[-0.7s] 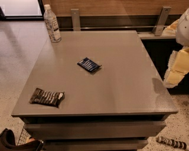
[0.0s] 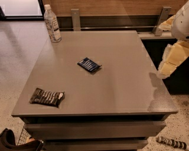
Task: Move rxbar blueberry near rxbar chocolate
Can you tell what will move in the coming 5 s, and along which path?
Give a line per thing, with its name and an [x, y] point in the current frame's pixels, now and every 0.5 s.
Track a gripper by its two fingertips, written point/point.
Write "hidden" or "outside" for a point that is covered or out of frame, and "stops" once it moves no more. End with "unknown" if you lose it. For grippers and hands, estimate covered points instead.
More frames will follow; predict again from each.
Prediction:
robot gripper: [160, 76]/[159, 27] [138, 72]/[144, 31] [115, 67]/[129, 36] [108, 72]/[127, 41] [105, 72]/[126, 42] [97, 74]/[121, 47] [87, 74]/[113, 51] [81, 74]/[107, 53] [80, 72]/[103, 55] [81, 69]/[99, 57] [84, 65]/[93, 59]

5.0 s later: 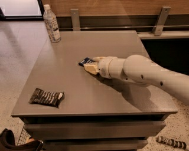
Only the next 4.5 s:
blue rxbar blueberry bar: [90, 64] [91, 62] [98, 49] [99, 50] [102, 66] [101, 85] [93, 99] [87, 98] stops
robot gripper: [84, 65]/[93, 59] [85, 63]/[94, 57] [93, 50]/[101, 43] [95, 51]/[103, 43] [98, 68]/[105, 58] [97, 88]/[103, 77] [89, 102]/[95, 91] [83, 102]/[88, 90] stops

